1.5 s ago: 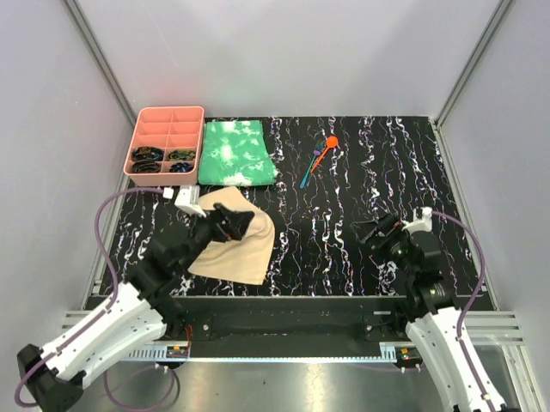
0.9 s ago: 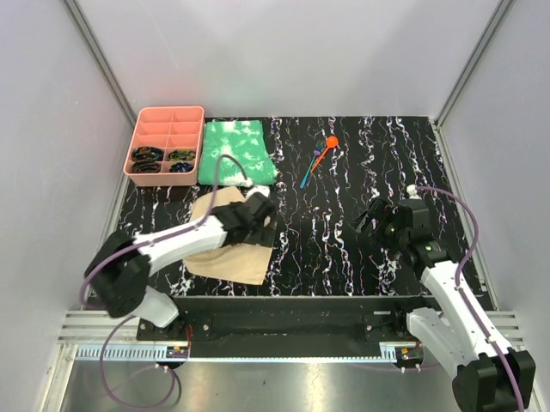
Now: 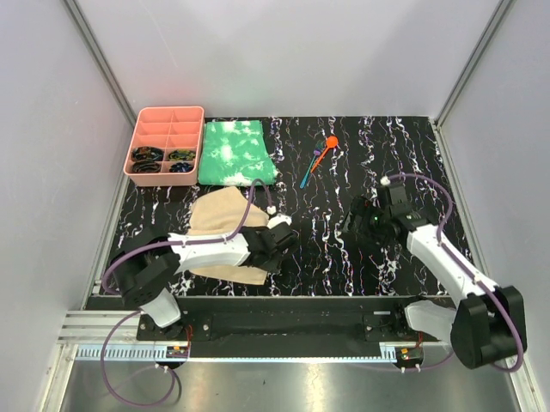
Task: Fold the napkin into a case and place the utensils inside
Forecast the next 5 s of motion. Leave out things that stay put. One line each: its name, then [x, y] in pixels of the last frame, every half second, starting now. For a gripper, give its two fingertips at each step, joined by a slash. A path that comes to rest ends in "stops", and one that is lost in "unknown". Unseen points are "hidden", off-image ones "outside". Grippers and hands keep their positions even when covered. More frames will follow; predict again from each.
beige napkin: [229, 237] [235, 241] [241, 245] [246, 246] [252, 240] [292, 212] [352, 229] [367, 222] [368, 232] [374, 232] [376, 230]
left gripper: [287, 255]/[275, 271] [276, 263]/[267, 274] [264, 270]/[259, 278] [254, 263]/[250, 268] [239, 241]/[236, 245] [253, 182]/[251, 186] [304, 179]/[302, 184] [323, 127]/[322, 132] [347, 155]/[343, 161] [339, 145]/[329, 158] [317, 181]/[308, 197]
right gripper: [341, 228]/[357, 241] [311, 227]/[328, 238] [280, 225]/[299, 235] [263, 221]/[285, 228] [270, 204]/[277, 207] [349, 175]/[354, 181] [441, 197]/[444, 204] [433, 178]/[435, 185] [425, 174]/[429, 180] [423, 160]/[431, 169] [380, 154]/[398, 163]

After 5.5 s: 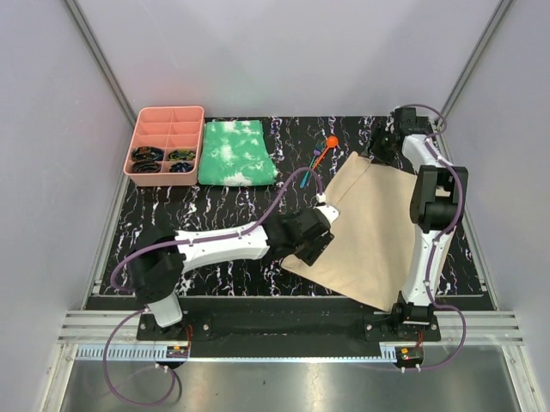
beige napkin: [376, 230] [376, 230] [373, 231] [371, 231] [371, 231] [371, 231] [371, 230] [367, 227] [363, 225] [363, 220] [362, 212]
left gripper: [333, 238]/[309, 265] [326, 252]/[305, 269] [298, 238]/[287, 251] [282, 219]/[278, 231] [296, 232]/[292, 241] [305, 241]/[301, 248] [306, 243]/[302, 248] [307, 231]/[302, 237] [313, 218]/[307, 224] [314, 210]/[307, 215] [313, 193]/[306, 198]
right gripper: [364, 153]/[379, 164] [358, 159]/[374, 169] [369, 170]/[385, 182] [364, 172]/[377, 184] [363, 166]/[374, 177] [363, 162]/[372, 171] [362, 162]/[367, 166] [359, 159]/[370, 169] [366, 176]/[380, 189] [372, 188]/[385, 201] [375, 178]/[387, 190]

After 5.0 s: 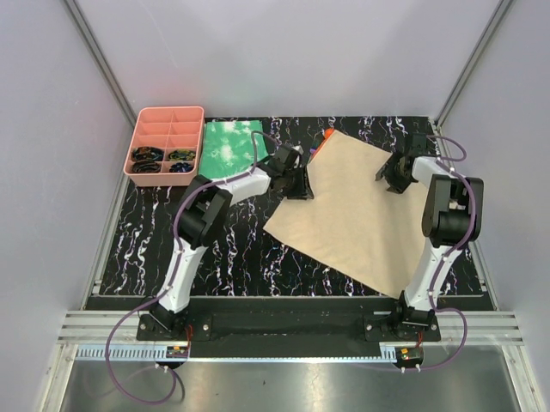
beige napkin: [362, 212] [357, 208] [364, 214] [364, 214] [364, 209] [364, 209] [364, 209] [362, 205] [359, 200] [361, 197] [363, 197]
left gripper: [313, 193]/[306, 198] [307, 189]/[300, 194] [315, 195]/[308, 200] [309, 215]/[302, 220] [299, 224]/[292, 230] stops
right gripper: [376, 179]/[387, 191] [372, 175]/[384, 188] [385, 189]/[401, 206] [386, 219]/[403, 238] [384, 216]/[402, 233] [391, 229]/[406, 246] [398, 243]/[410, 261] [396, 236]/[409, 254] [387, 212]/[401, 226] [400, 222]/[415, 239] [404, 237]/[418, 249]

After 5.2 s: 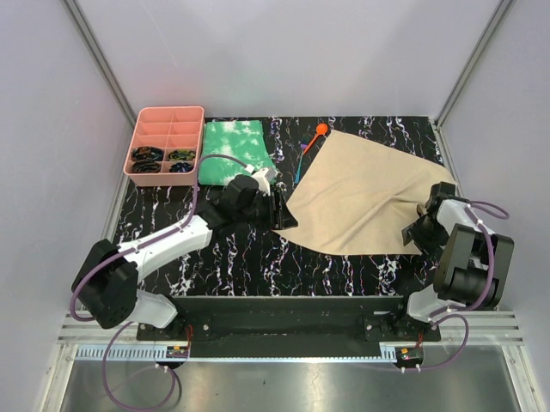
beige napkin: [363, 197] [364, 197] [365, 197] [364, 197] [363, 196] [363, 193] [366, 187] [383, 206] [375, 226] [362, 220] [357, 210]
left gripper: [297, 223]/[290, 228] [296, 224]/[288, 229] [288, 226]/[283, 232] [283, 224]/[279, 231] [283, 223]/[278, 229] [282, 214]/[279, 220] [287, 186]/[284, 191] [272, 162]/[270, 167] [286, 141]/[284, 146] [298, 145]/[295, 149] [296, 151]/[293, 155]
right gripper: [404, 243]/[418, 252] [407, 243]/[418, 252] [410, 242]/[414, 248] [409, 236]/[413, 242] [408, 236]/[412, 241] [415, 229]/[418, 234] [439, 209]/[443, 214] [497, 193]/[494, 199] [469, 176]/[472, 182] [436, 156]/[439, 162] [426, 172]/[430, 177]

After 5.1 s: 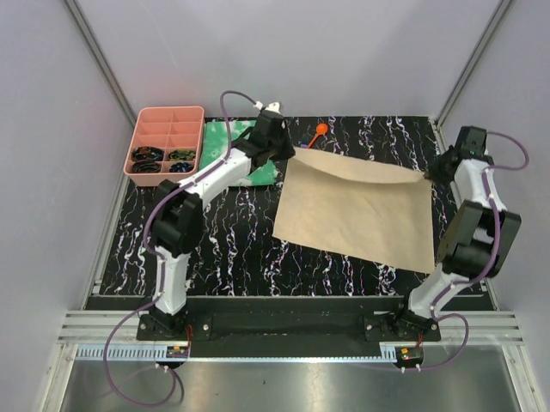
beige napkin: [357, 209] [355, 220] [356, 224] [356, 227] [355, 229] [335, 224] [330, 224] [328, 225] [327, 226] [328, 229] [329, 231]
left gripper: [296, 152]/[293, 156] [283, 196]/[279, 199] [283, 209]/[279, 212] [281, 220]/[277, 224] [277, 229]/[274, 233] [276, 242]/[272, 246] [271, 245]/[267, 248] [263, 243]/[259, 246] [255, 241]/[251, 244] [254, 244]/[250, 247] [253, 247]/[249, 251]
right gripper: [425, 174]/[429, 179] [420, 216]/[423, 223] [419, 233]/[422, 239] [417, 241]/[420, 247] [412, 237]/[417, 244] [377, 221]/[381, 227] [380, 212]/[384, 217] [385, 223]/[389, 228] [387, 238]/[391, 244] [388, 247]/[392, 253] [388, 253]/[393, 259]

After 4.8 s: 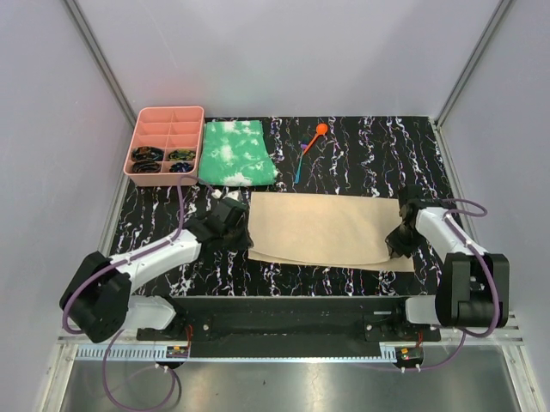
beige napkin: [329, 231] [330, 232] [330, 233] [329, 233] [328, 233] [322, 233] [315, 233] [308, 233] stops
left gripper: [253, 245]/[249, 249] [253, 248]/[249, 252] [253, 251]/[248, 256] [267, 239]/[257, 243] [268, 248]/[259, 252] [265, 249]/[255, 254] [261, 251]/[251, 256] [257, 252]/[247, 257] [246, 259]/[236, 263] [240, 263]/[230, 267] [237, 265]/[228, 270]
right gripper: [388, 251]/[393, 257] [388, 254]/[394, 260] [388, 256]/[395, 263] [390, 250]/[402, 261] [388, 255]/[395, 263] [385, 252]/[393, 259] [383, 248]/[391, 254] [381, 244]/[389, 250] [381, 242]/[387, 248] [382, 238]/[387, 243] [383, 237]/[388, 242]

